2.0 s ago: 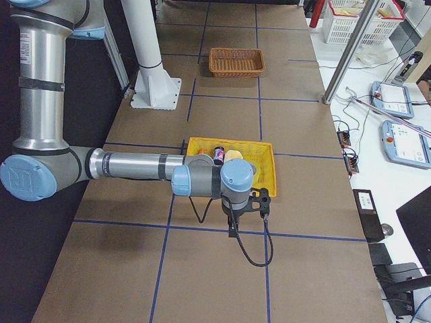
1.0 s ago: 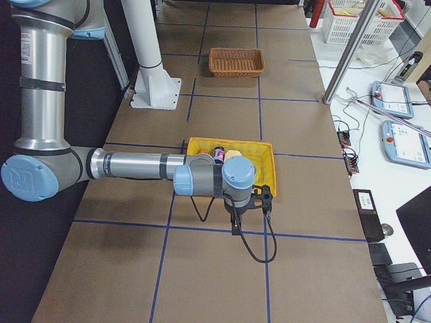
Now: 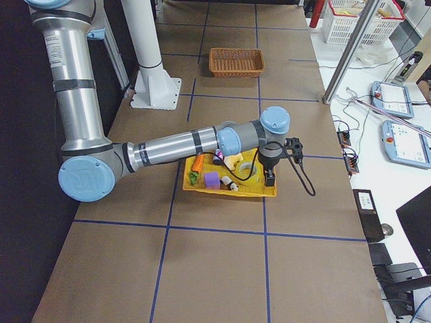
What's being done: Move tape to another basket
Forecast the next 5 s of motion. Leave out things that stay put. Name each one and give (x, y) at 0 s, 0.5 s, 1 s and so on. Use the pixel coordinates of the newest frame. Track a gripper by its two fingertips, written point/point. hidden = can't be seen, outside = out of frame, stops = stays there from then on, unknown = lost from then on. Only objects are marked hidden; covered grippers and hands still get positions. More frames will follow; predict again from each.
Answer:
yellow tape roll: (247, 173) (247, 173) (247, 173) (247, 173) (248, 172) (249, 171) (254, 162) (260, 136) (260, 104) (252, 80) (235, 61)
robot's left gripper: outside/(255, 1) outside/(255, 2) outside/(255, 2) outside/(255, 2) outside/(255, 2) outside/(255, 3) outside/(256, 3) outside/(260, 4) (264, 14)/(264, 18) (262, 25)/(264, 25) (252, 30)/(257, 25)
robot's right gripper: (264, 165)/(267, 185) (261, 153)/(265, 171) (256, 161)/(261, 178) (252, 169)/(257, 186) (250, 172)/(254, 188) (250, 177)/(252, 184) (254, 167)/(255, 171) (257, 141)/(258, 145) (258, 112)/(257, 116) (249, 89)/(248, 94) (234, 73)/(233, 77)

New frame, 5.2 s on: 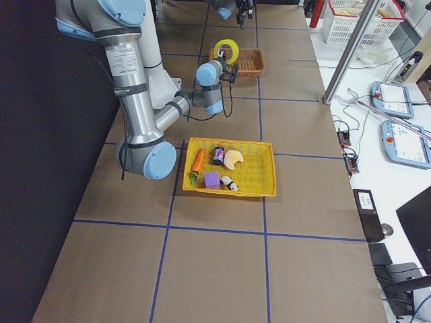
yellow tape roll: (226, 52) (217, 43) (212, 38) (210, 35) (210, 34) (211, 34) (212, 33) (214, 33) (219, 32) (224, 31) (230, 30)
robot's left gripper: (245, 30)/(252, 21) (229, 28)/(239, 15) (226, 27)/(236, 13) (222, 29)/(232, 15) (218, 31)/(228, 18) (215, 33)/(225, 19) (214, 33)/(225, 20) (216, 32)/(222, 25) (218, 30)/(220, 27) (225, 25)/(228, 22) (235, 31)/(237, 29)
robot's right gripper: (226, 63)/(225, 67) (214, 50)/(213, 54) (209, 46)/(208, 51) (207, 42)/(207, 46) (209, 42)/(208, 46) (210, 42)/(209, 46) (209, 43)/(208, 47) (209, 41)/(208, 47) (210, 35)/(206, 53) (216, 36)/(212, 54) (236, 50)/(233, 68)

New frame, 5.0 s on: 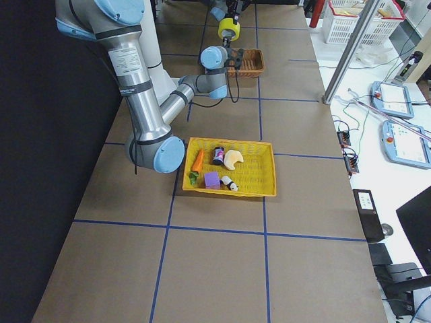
yellow tape roll: (229, 30) (237, 41) (237, 50) (236, 55) (236, 59) stops
robot's left gripper: (234, 30)/(236, 28) (240, 41)/(241, 40) (240, 52)/(241, 52) (236, 60)/(237, 61) (235, 61)/(236, 63) (236, 46)/(236, 52) (245, 23)/(243, 28) (251, 5)/(249, 10) (250, 0)/(248, 5) outside/(248, 1) outside
robot's right gripper: (235, 49)/(231, 67) (248, 76)/(247, 93) (254, 104)/(257, 118) (257, 118)/(262, 132) (259, 119)/(264, 134) (260, 126)/(266, 140) (254, 156)/(260, 174) (239, 193)/(243, 216) (235, 200)/(239, 224) (234, 205)/(237, 228) (234, 204)/(236, 228)

